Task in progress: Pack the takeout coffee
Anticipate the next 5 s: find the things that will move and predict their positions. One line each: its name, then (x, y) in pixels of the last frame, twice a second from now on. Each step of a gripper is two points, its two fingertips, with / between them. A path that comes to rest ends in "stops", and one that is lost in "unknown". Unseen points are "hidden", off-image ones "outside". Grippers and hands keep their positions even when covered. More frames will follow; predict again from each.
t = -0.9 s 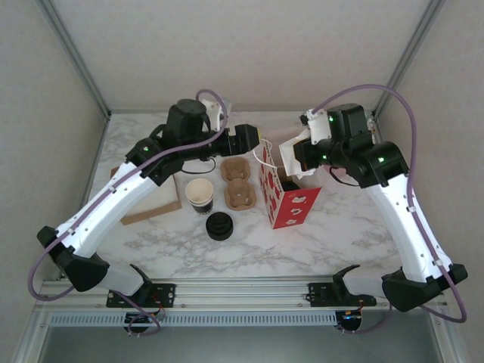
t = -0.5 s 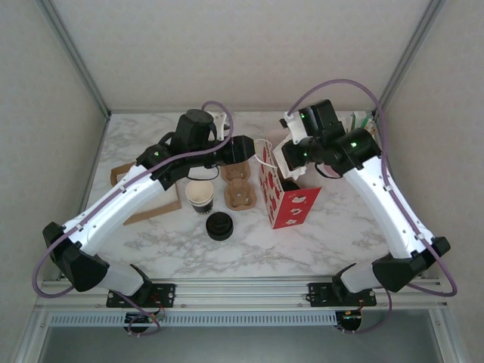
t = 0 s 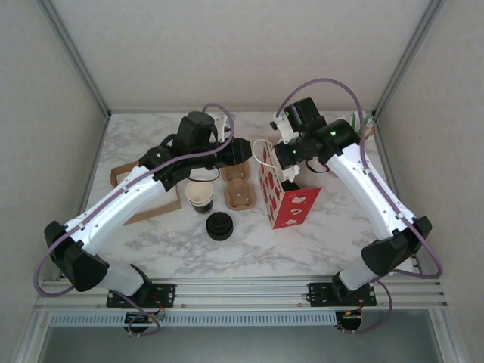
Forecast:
robot's left gripper: (246, 150)/(252, 149) (245, 150)/(250, 149) (244, 150)/(249, 148) (242, 149)/(249, 148) (236, 147)/(250, 143) (216, 135)/(237, 130) (183, 140)/(205, 134) (156, 161)/(178, 151) (150, 167)/(176, 153) (125, 181)/(150, 163) (113, 200)/(138, 184)
robot's right gripper: (282, 155)/(282, 155) (281, 154)/(281, 154) (278, 157)/(280, 156) (277, 158)/(284, 156) (282, 154)/(300, 148) (283, 158)/(311, 150) (294, 175)/(320, 165) (300, 191)/(326, 182) (316, 170)/(348, 171) (344, 183)/(369, 199) (347, 196)/(369, 212)

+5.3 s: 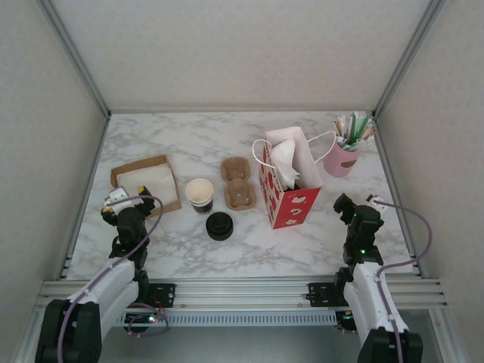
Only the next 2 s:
robot's left gripper: (111, 202)/(137, 188) (116, 191)/(142, 179) (117, 183)/(143, 171) (122, 181)/(148, 171) (122, 180)/(148, 170)
robot's right gripper: (347, 197)/(369, 213) (340, 187)/(364, 199) (327, 175)/(352, 182) (324, 174)/(349, 179) (323, 174)/(349, 179)

